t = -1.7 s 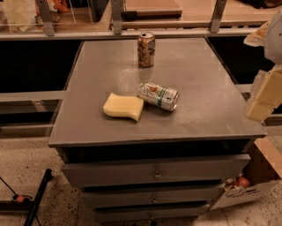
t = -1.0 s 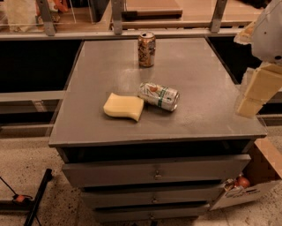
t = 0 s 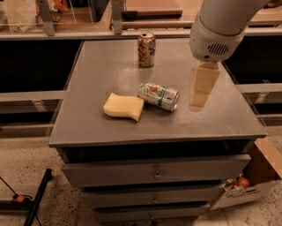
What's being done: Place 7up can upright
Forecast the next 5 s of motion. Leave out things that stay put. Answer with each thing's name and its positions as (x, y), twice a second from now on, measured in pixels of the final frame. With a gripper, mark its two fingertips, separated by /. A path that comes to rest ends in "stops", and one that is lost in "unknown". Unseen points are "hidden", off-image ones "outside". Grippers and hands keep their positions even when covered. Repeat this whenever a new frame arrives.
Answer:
robot gripper with cream fingers: (195, 109)/(193, 43) (186, 107)/(184, 44) (177, 106)/(176, 45) (170, 107)/(170, 50) (161, 108)/(163, 54) (155, 110)/(158, 60) (149, 113)/(153, 67) (149, 115)/(153, 71) (149, 114)/(153, 80) (150, 112)/(153, 88) (150, 109)/(153, 88)

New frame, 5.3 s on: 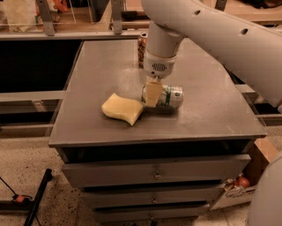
silver and green 7up can: (163, 96) (168, 88) (174, 79) (175, 73) (173, 70) (171, 70) (172, 73) (173, 79) (176, 84) (177, 84) (178, 83)
robot gripper with cream fingers: (151, 108)/(153, 88) (155, 97)/(157, 77) (159, 87)/(161, 66) (160, 80)/(163, 58) (159, 75)/(163, 52) (158, 73)/(163, 51) (160, 74)/(167, 53) (163, 78)/(171, 59) (167, 82)/(175, 65) (169, 82)/(178, 65) (170, 82)/(179, 63)

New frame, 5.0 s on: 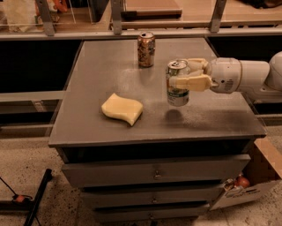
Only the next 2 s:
silver and green 7up can: (178, 83) (176, 88) stops
robot gripper with cream fingers: (170, 82)/(179, 63) (169, 89)/(178, 69) (172, 102)/(177, 69) (177, 105)/(180, 58) (170, 98)/(176, 49)

